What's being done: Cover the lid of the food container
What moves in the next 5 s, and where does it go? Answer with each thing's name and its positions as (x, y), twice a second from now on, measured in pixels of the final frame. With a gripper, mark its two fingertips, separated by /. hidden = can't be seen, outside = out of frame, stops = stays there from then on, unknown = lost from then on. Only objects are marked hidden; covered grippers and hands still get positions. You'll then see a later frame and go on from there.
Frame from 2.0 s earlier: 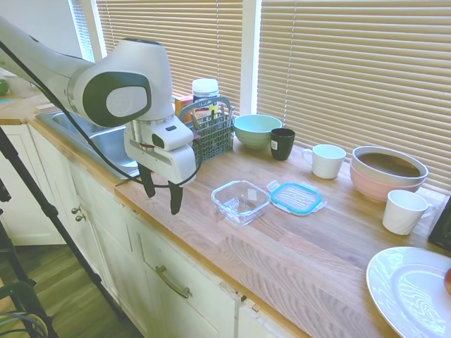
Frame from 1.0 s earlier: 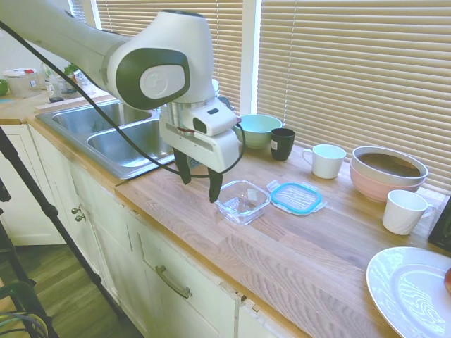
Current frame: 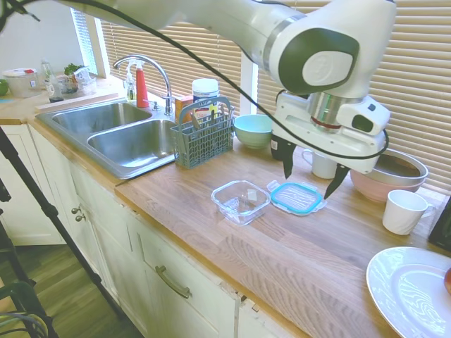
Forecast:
clear lid with blue rim: (296, 198) (296, 198) (296, 198) (296, 198) (296, 198) (295, 197) (294, 196) (289, 194) (287, 193) (287, 191) (292, 184)
gripper: (320, 193)/(286, 176) (341, 196)/(309, 180) (334, 206)/(306, 190) (322, 207)/(296, 189) (319, 211)/(296, 192) (320, 206)/(297, 187) (321, 206)/(298, 188) (317, 204)/(302, 192) (311, 201)/(306, 197) (308, 198)/(308, 198) (316, 176)/(316, 176)

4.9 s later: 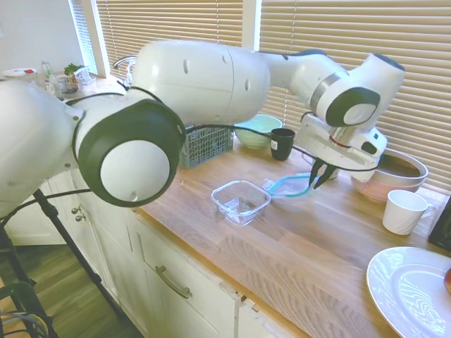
clear lid with blue rim: (290, 186) (296, 180) (292, 182) (274, 191) (258, 196) (251, 190) (247, 183) (240, 181) (238, 187) stops
gripper: (313, 185)/(313, 185) (312, 162)/(312, 162) (300, 156)/(300, 156) (280, 166)/(280, 166) (253, 171)/(253, 171) (250, 157)/(250, 157) (237, 153)/(237, 153) (225, 153)/(225, 153) (218, 169)/(218, 169) (217, 175)/(217, 175) (218, 175)/(218, 175)

